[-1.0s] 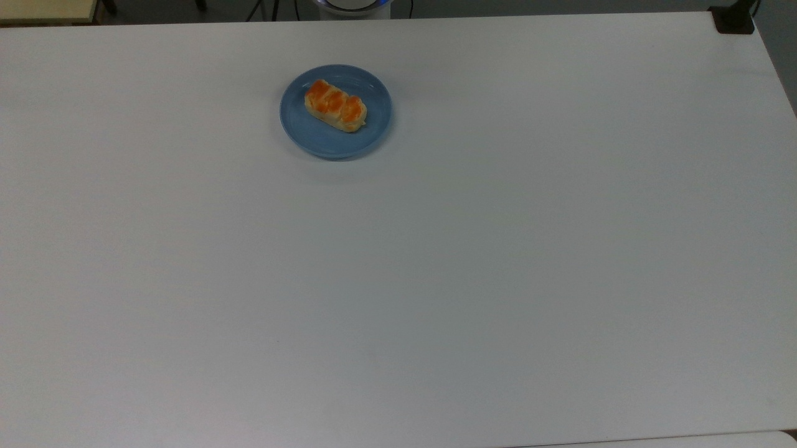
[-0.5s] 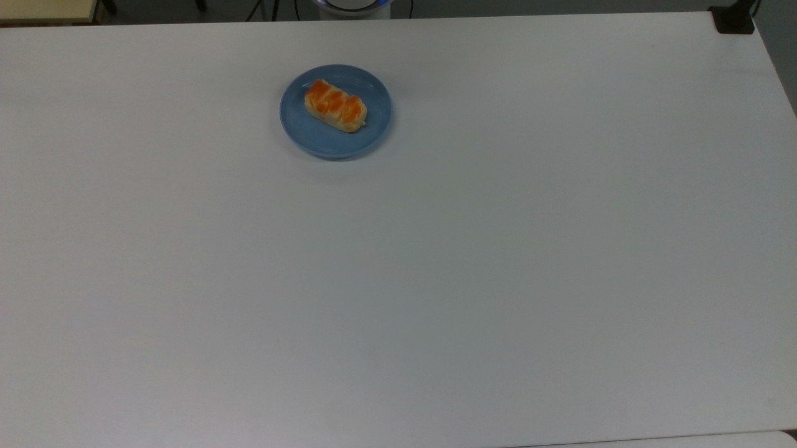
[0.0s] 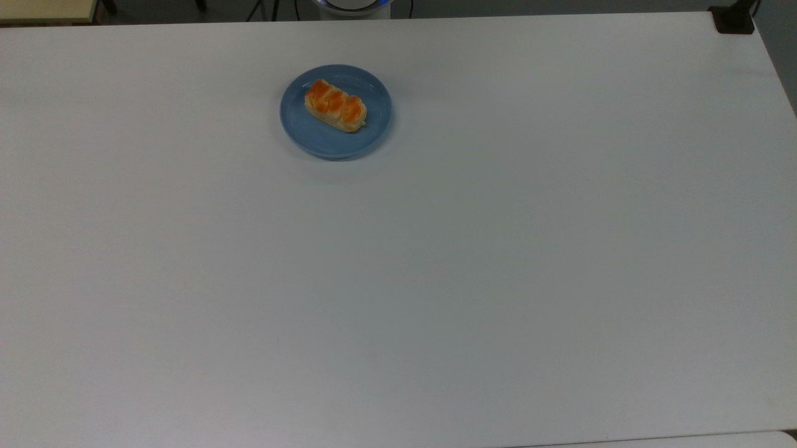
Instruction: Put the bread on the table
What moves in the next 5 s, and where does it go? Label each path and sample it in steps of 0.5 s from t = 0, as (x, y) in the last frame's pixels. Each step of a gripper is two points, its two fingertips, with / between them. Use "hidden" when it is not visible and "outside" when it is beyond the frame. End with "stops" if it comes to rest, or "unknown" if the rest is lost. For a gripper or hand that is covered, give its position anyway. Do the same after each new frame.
black two-finger gripper: outside outside outside outside outside outside (237, 16)/(279, 0) (293, 78)/(332, 37) (315, 95)/(354, 56) (320, 118)/(353, 81) (333, 112)/(341, 98)

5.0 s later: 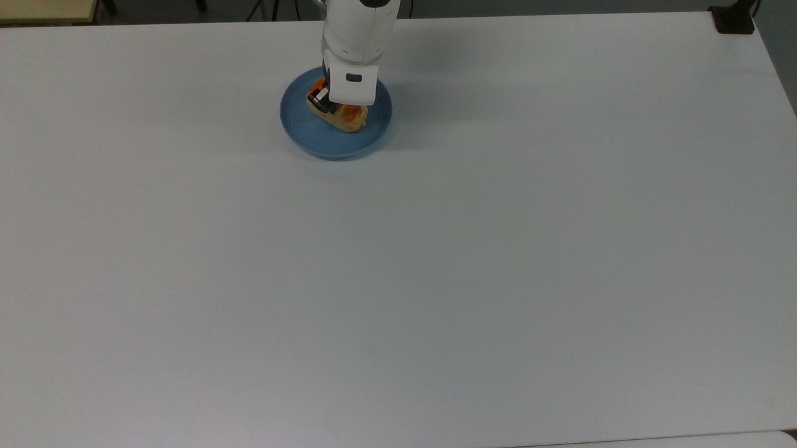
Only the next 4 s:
golden bread roll: (337, 106) (336, 105) (283, 103) (236, 136) (220, 183) (221, 198) stops
black two-finger gripper: (333, 112)/(341, 98) (331, 108)/(340, 96) (276, 102)/(286, 94) (228, 133)/(240, 129) (211, 180)/(224, 179) (204, 194)/(231, 193) (182, 190)/(244, 191) (159, 143)/(227, 148) (161, 31)/(238, 42)

